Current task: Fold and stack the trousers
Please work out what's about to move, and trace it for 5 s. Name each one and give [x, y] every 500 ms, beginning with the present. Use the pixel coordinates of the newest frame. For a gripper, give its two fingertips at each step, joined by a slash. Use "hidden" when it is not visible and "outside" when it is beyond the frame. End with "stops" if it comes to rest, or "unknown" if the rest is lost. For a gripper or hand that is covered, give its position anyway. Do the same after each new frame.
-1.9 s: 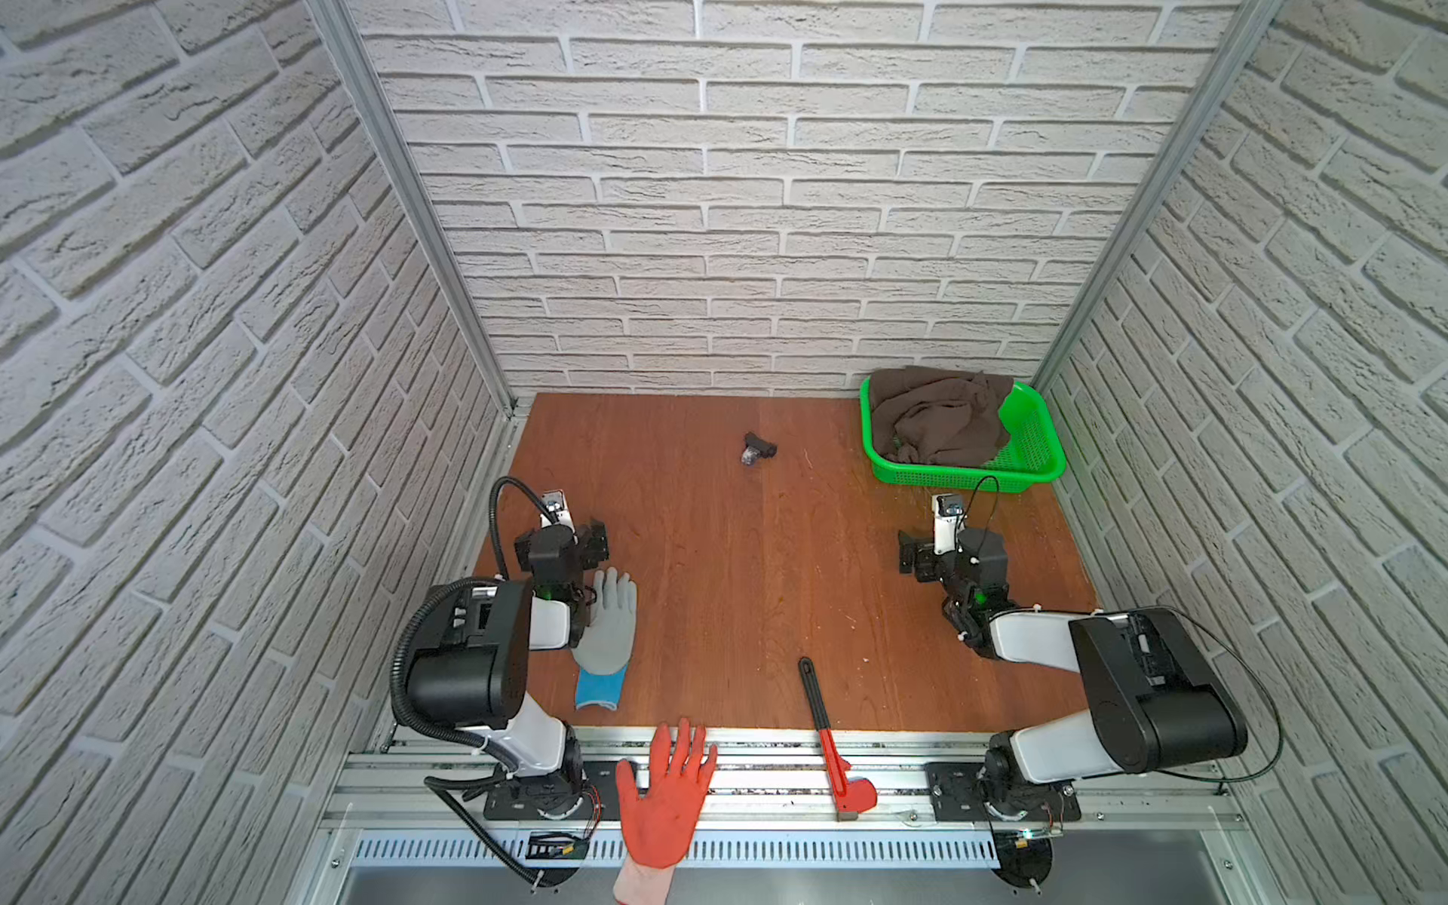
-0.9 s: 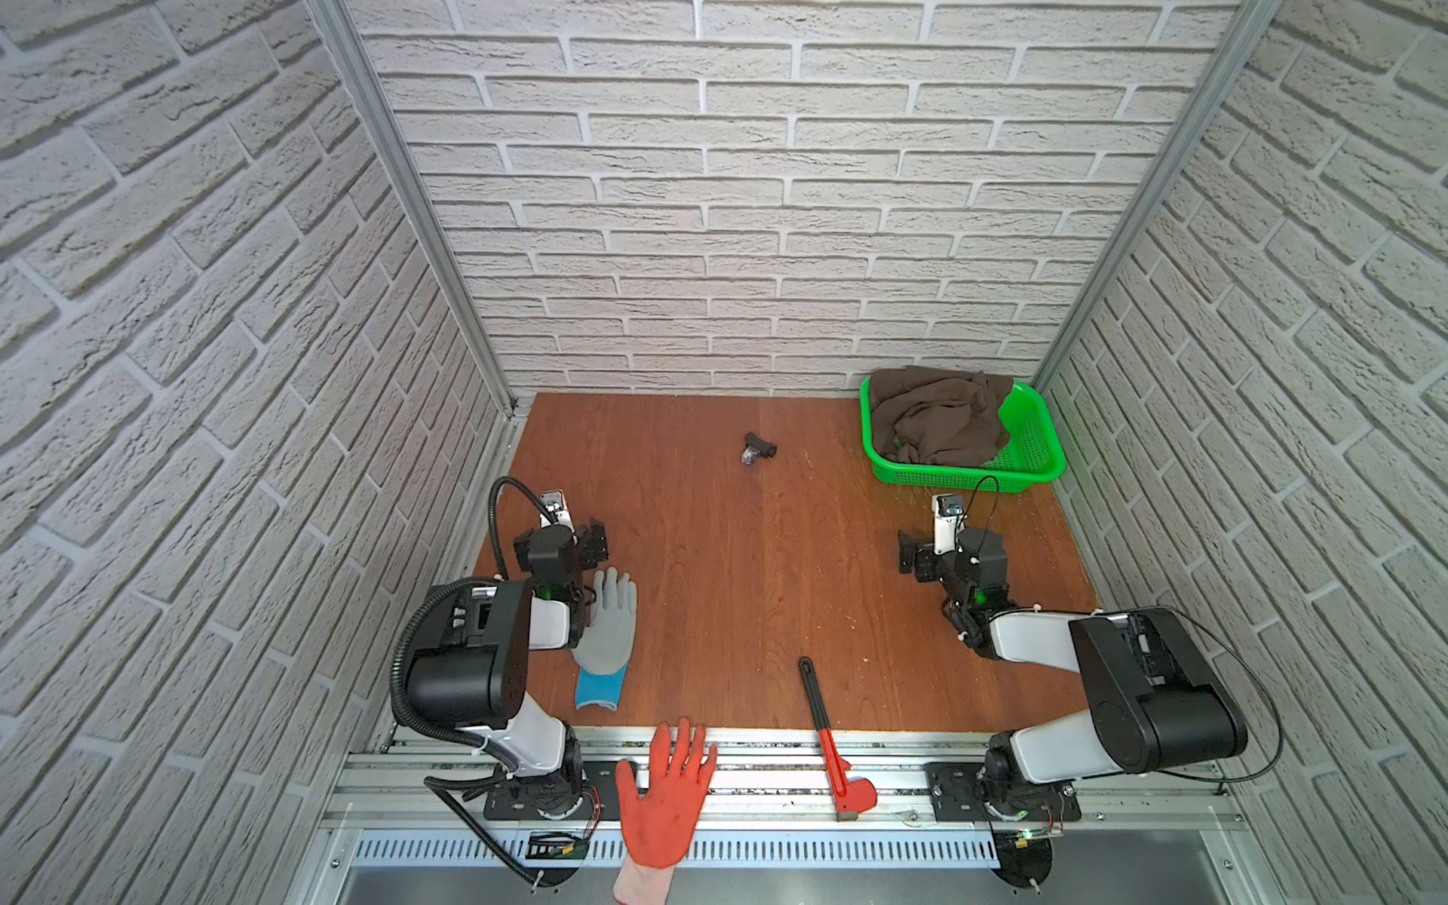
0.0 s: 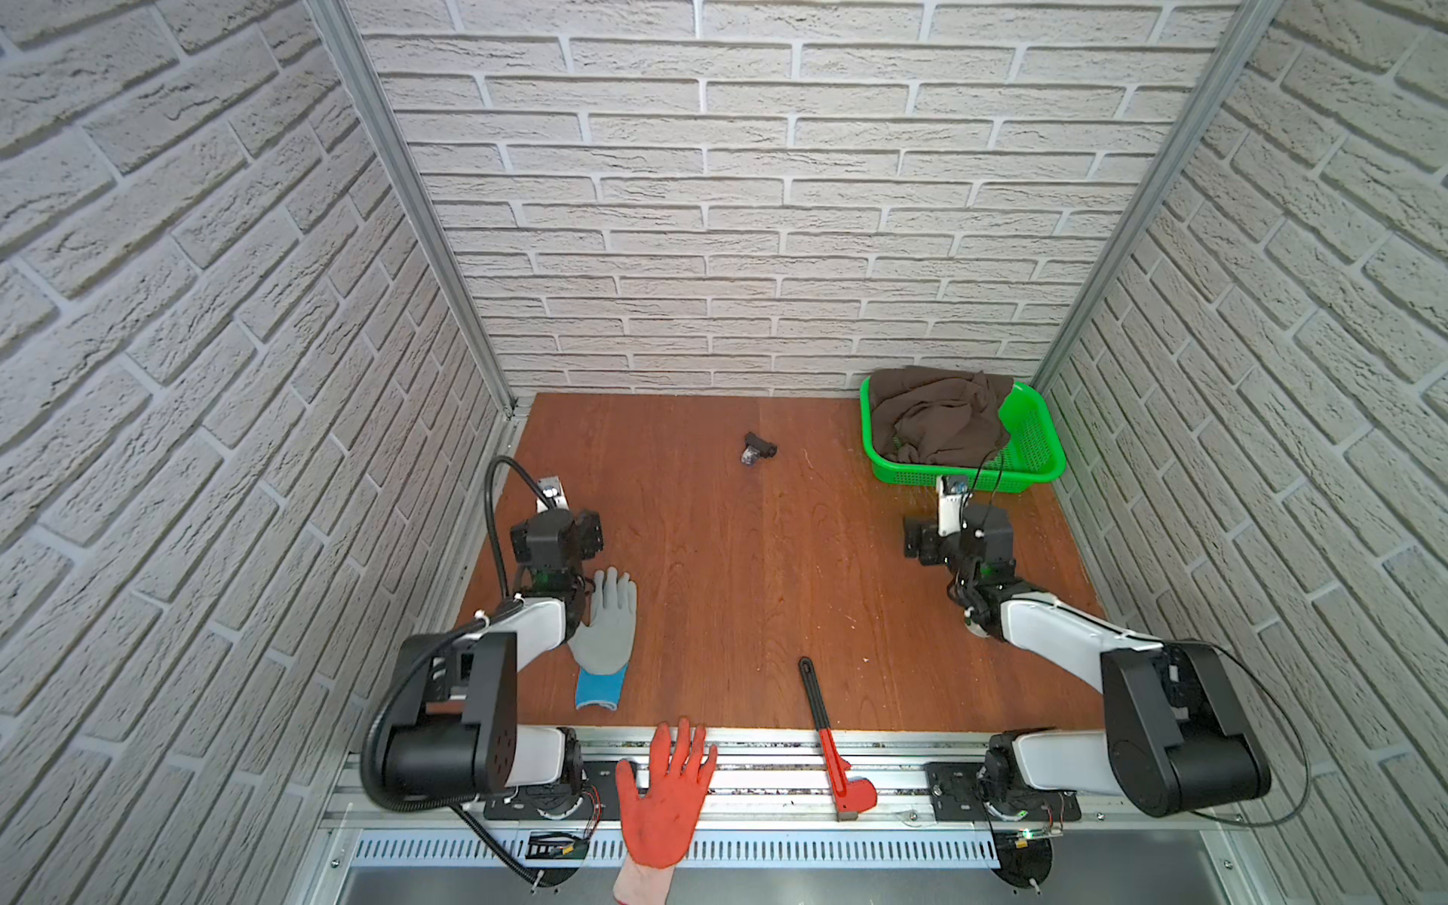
brown trousers: [937, 414] [937, 414] [937, 414] [937, 414] [937, 414] [934, 398] [910, 328] [846, 294] [800, 255] [752, 302] [727, 447]
left gripper: [520, 525]/[595, 516] [577, 452]/[658, 441] [647, 473]/[717, 475] [652, 462]/[720, 466] [652, 462]/[722, 466] [645, 461]/[717, 465] [616, 461]/[696, 463] [600, 479]/[680, 480] [587, 492]/[670, 492] [573, 502]/[659, 495] [563, 506]/[651, 495]
right gripper: [909, 523]/[984, 523] [939, 407]/[1011, 410] [923, 414]/[982, 421] [928, 412]/[980, 421] [933, 421]/[964, 428] [937, 390]/[948, 393] [926, 245]/[935, 241] [871, 182]/[882, 179] [818, 140]/[829, 138] [750, 175]/[763, 171] [714, 315]/[724, 311]

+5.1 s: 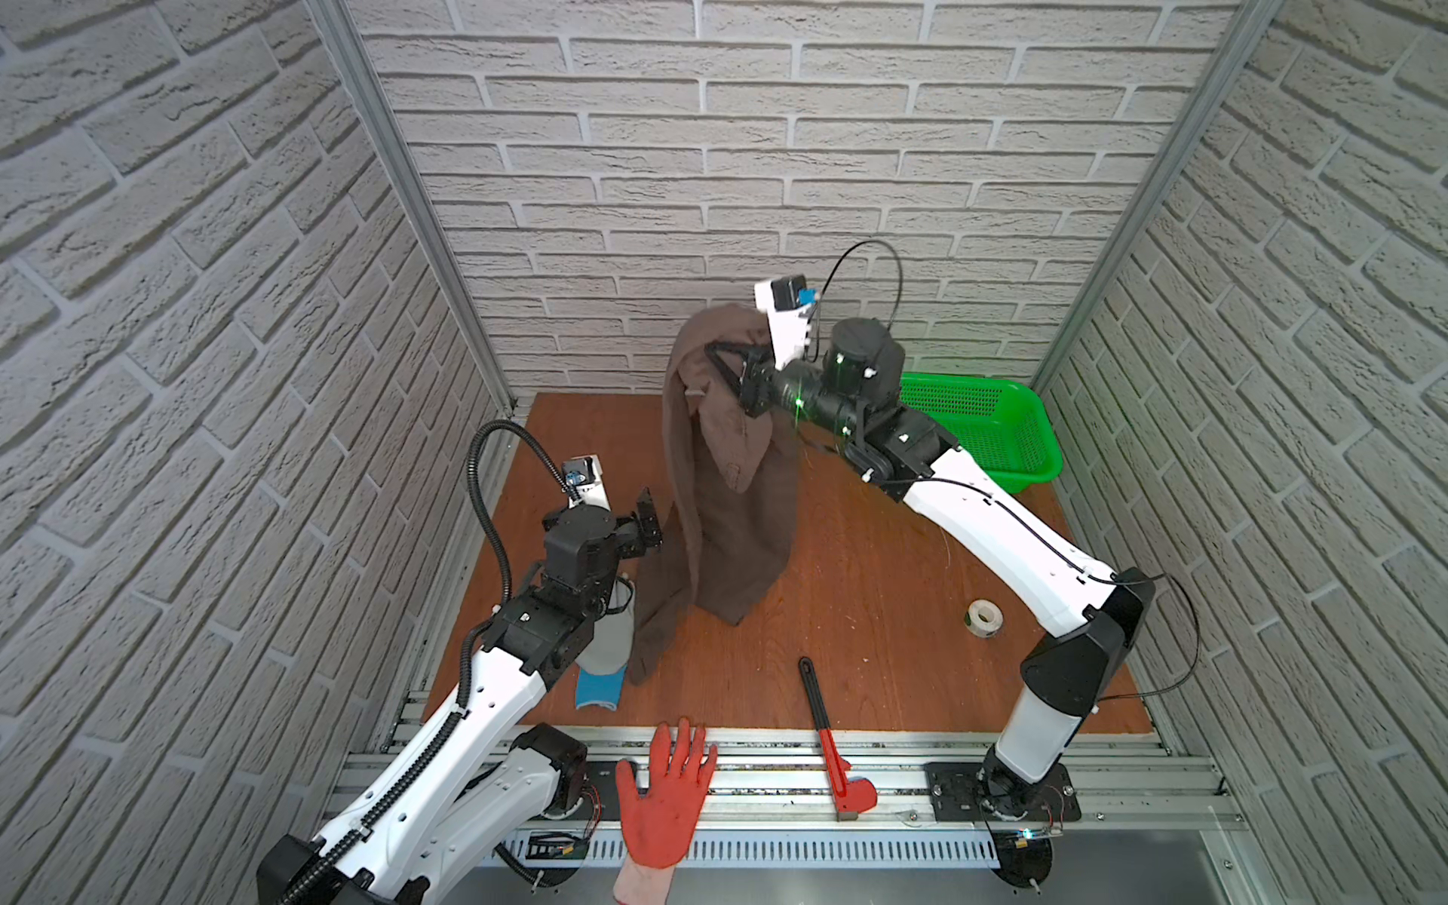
brown trousers: [724, 480] [747, 530] [753, 543] [753, 543] [753, 543] [756, 532] [774, 552] [833, 548] [840, 571] [826, 543] [799, 468]
white tape roll: [984, 618] [984, 618] [984, 618] hidden [984, 618] hidden [984, 618] [984, 618] hidden hidden [959, 593]
left gripper: [561, 507]/[649, 495] [563, 518]/[653, 508] [595, 537]/[677, 540] [633, 593]/[701, 611] [667, 608]/[694, 615] [663, 584]/[672, 588] [543, 505]/[552, 507] [425, 484]/[437, 486] [518, 475]/[528, 478] [520, 441]/[529, 444] [473, 344]/[482, 348]
right gripper: [708, 348]/[717, 344] [798, 447]/[835, 442] [850, 516]/[908, 515] [835, 602]/[894, 600] [808, 621]/[835, 622] [837, 584]/[848, 581] [964, 525]/[973, 525] [1154, 507]/[1165, 505] [1059, 500]/[1069, 497] [999, 446]/[1008, 444] [984, 324]/[993, 321]

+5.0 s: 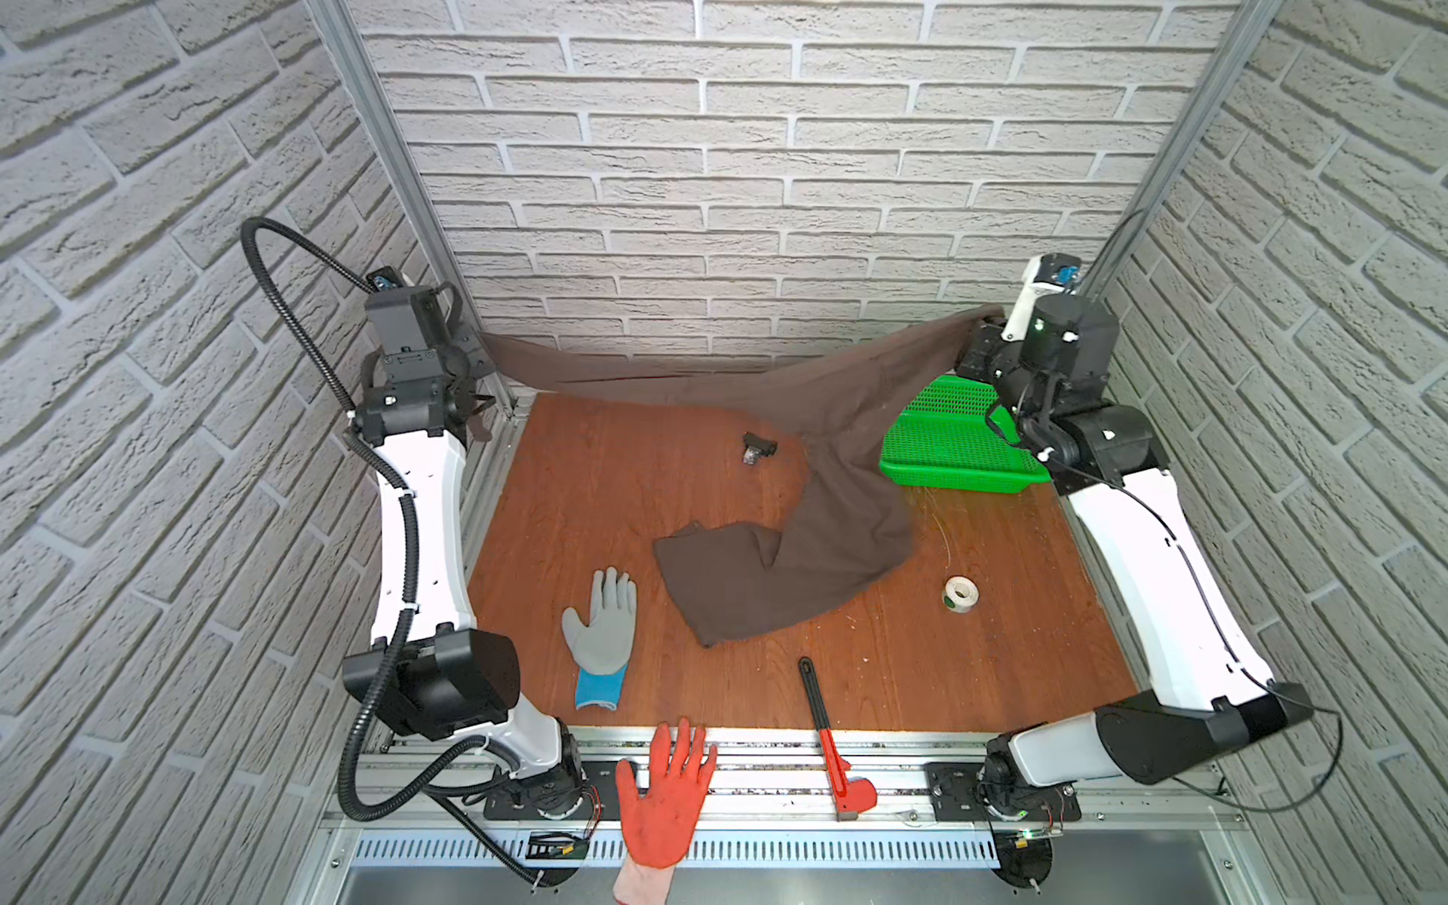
brown trousers: [799, 468] [781, 536] [806, 543] [818, 564] [821, 594] [821, 606] [821, 606] [821, 606] [821, 606] [818, 600] [814, 591]
left gripper: [473, 344]/[482, 348] [523, 520]/[529, 525] [527, 557]/[534, 561] [534, 591]/[540, 595] [517, 544]/[545, 566] [600, 493]/[632, 524] [657, 504]/[680, 533] [662, 530]/[691, 521] [667, 530]/[678, 528] [644, 480]/[653, 478] [606, 414]/[615, 412]
right gripper: [984, 324]/[993, 321] [993, 484]/[1002, 482] [1020, 534]/[1029, 532] [1023, 583]/[1032, 581] [1016, 569]/[1054, 552] [970, 538]/[1017, 534] [943, 534]/[988, 570] [938, 535]/[986, 572] [936, 537]/[984, 573] [935, 540]/[982, 575] [944, 548]/[982, 577]

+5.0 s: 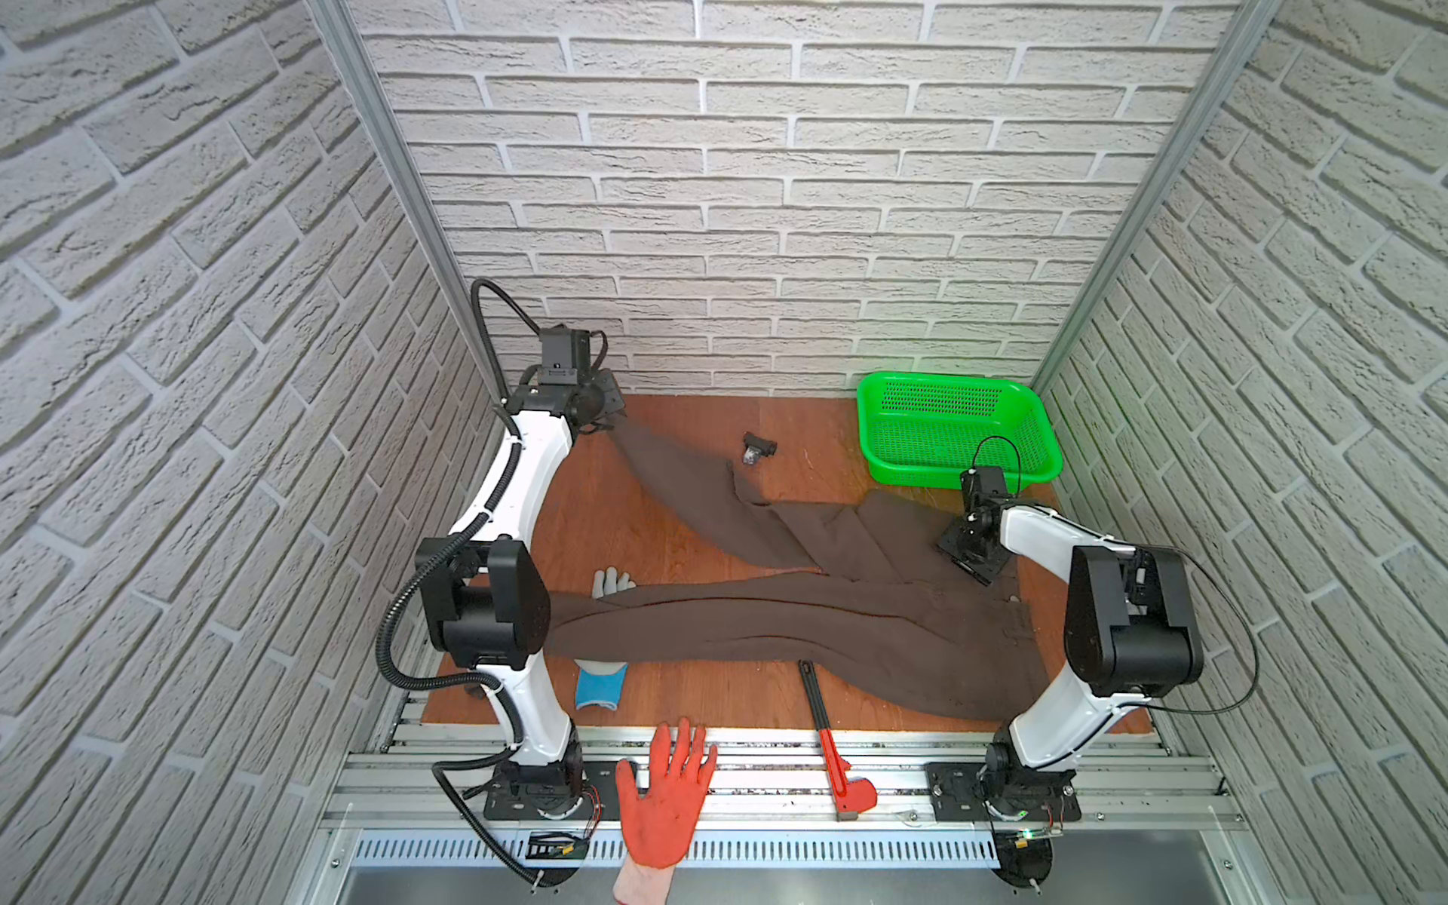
brown trousers: [814, 591] [809, 594] [804, 599] [809, 591] [796, 579] [799, 593] [799, 593] [799, 593] [797, 592] [792, 591] [784, 583]
left gripper: [606, 414]/[615, 412] [555, 451]/[563, 454] [516, 502]/[523, 507] [560, 383]/[567, 390] [520, 392]/[527, 399] [537, 485]/[550, 497] [554, 473]/[579, 494] [574, 500]/[602, 507] [576, 519]/[598, 510] [551, 486]/[561, 483] [528, 472]/[537, 470]
right gripper: [944, 548]/[982, 577] [947, 549]/[985, 579] [955, 553]/[988, 576] [961, 543]/[976, 555] [963, 535]/[975, 544] stops

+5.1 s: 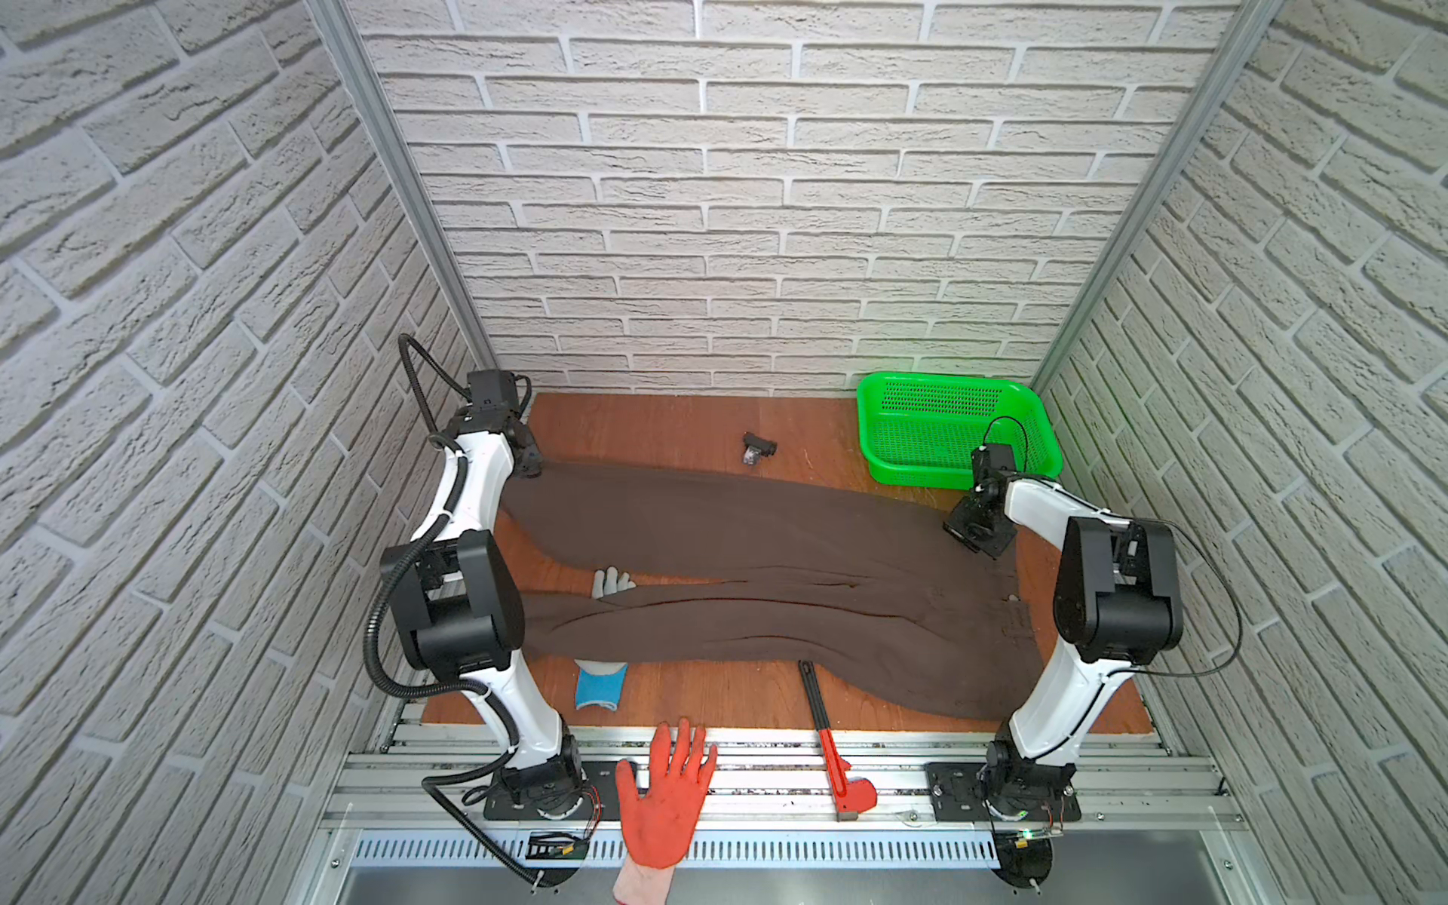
brown trousers: [783, 581] [778, 577] [778, 569] [778, 566] [778, 566] [778, 566] [778, 566] [781, 563] [791, 560] [800, 559] [806, 559]
left gripper: [525, 471]/[534, 468] [532, 452]/[541, 450] [541, 445]/[550, 443] [538, 439]/[554, 434] [525, 478]/[555, 464] [534, 582]/[564, 560] [546, 632]/[574, 606] [555, 599]/[570, 587] [620, 542]/[629, 540] [701, 535]/[720, 533] [742, 552]/[776, 546]
right gripper: [957, 532]/[968, 541] [959, 516]/[971, 525] [962, 499]/[974, 508] [964, 486]/[983, 504] [967, 494]/[1004, 530] [970, 541]/[1014, 582] [962, 584]/[1010, 624] [951, 595]/[1001, 634] [943, 590]/[993, 626] [945, 581]/[995, 617] [950, 575]/[1000, 609]

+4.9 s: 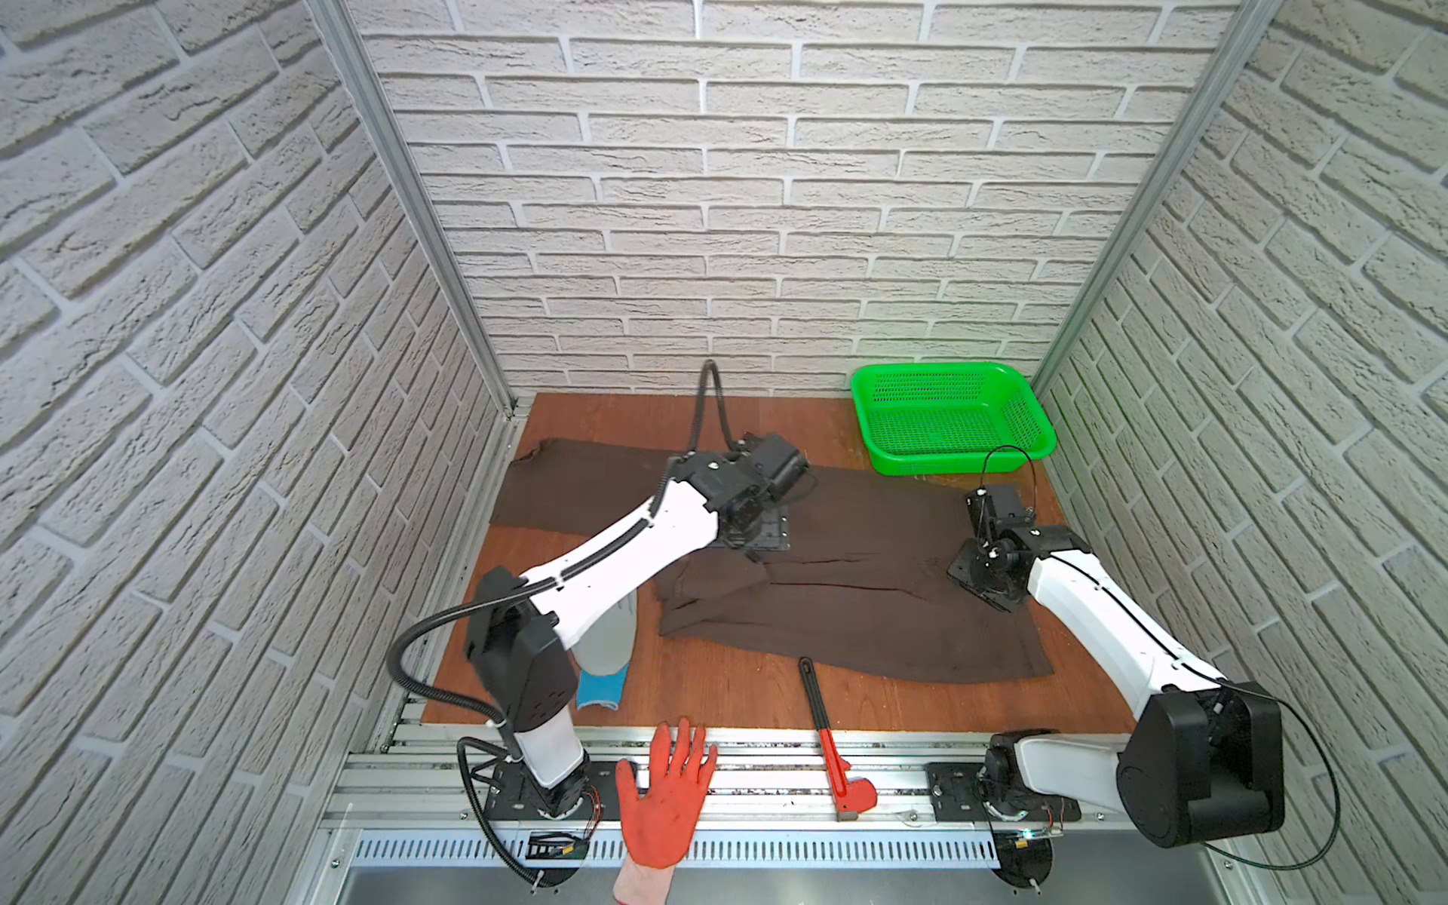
brown trousers: [806, 559] [806, 559] [806, 559] [806, 560] [806, 561] [788, 563] [776, 566] stops
left gripper: [753, 550]/[787, 545] [667, 568]/[704, 548] [674, 579]/[701, 559] [672, 561]/[691, 548] [670, 542]/[681, 536] [546, 571]/[555, 566] [484, 603]/[493, 599] [486, 594]/[495, 589] [490, 587]/[499, 582] [487, 580]/[496, 576] [484, 577]/[493, 572]
right gripper: [950, 575]/[1000, 609] [950, 575]/[1000, 609] [950, 575]/[1000, 609] [949, 575]/[1000, 609] [948, 575]/[1000, 609] [950, 578]/[1002, 612] [962, 595]/[1016, 631] [957, 623]/[1015, 660] [937, 654]/[992, 693] [925, 656]/[975, 694] [925, 647]/[964, 676]

